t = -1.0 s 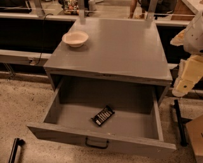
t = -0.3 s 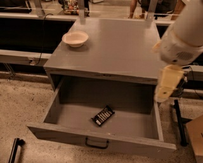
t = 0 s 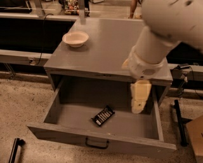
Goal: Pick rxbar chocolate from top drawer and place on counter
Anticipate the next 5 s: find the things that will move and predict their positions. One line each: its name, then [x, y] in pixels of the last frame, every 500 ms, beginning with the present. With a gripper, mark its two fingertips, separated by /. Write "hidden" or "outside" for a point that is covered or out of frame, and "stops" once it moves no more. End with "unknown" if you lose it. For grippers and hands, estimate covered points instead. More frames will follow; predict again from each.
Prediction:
black chocolate RXBAR: [103, 116] [103, 116] [103, 116] [103, 116] [103, 116] [103, 116] [103, 116] [103, 116] [103, 117] [101, 114] [104, 106]
robot gripper with yellow fingers: [136, 112]/[122, 67] [135, 113]/[119, 69] [129, 115]/[112, 72] [121, 116]/[102, 76] [113, 117]/[92, 80] [117, 122]/[95, 89] [114, 125]/[90, 95] [110, 126]/[87, 102] [108, 127]/[90, 111] [102, 122]/[93, 113] [105, 115]/[96, 104]

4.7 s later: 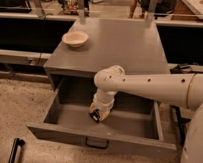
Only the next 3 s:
black chocolate RXBAR: [100, 112] [106, 103] [114, 92] [121, 76] [121, 63] [119, 57] [120, 59]
robot gripper with yellow fingers: [101, 120]/[92, 111] [107, 113]/[98, 101] [114, 102]/[103, 89] [120, 85]/[111, 72] [119, 70]/[112, 58] [115, 61]/[111, 50] [114, 62]/[113, 52]

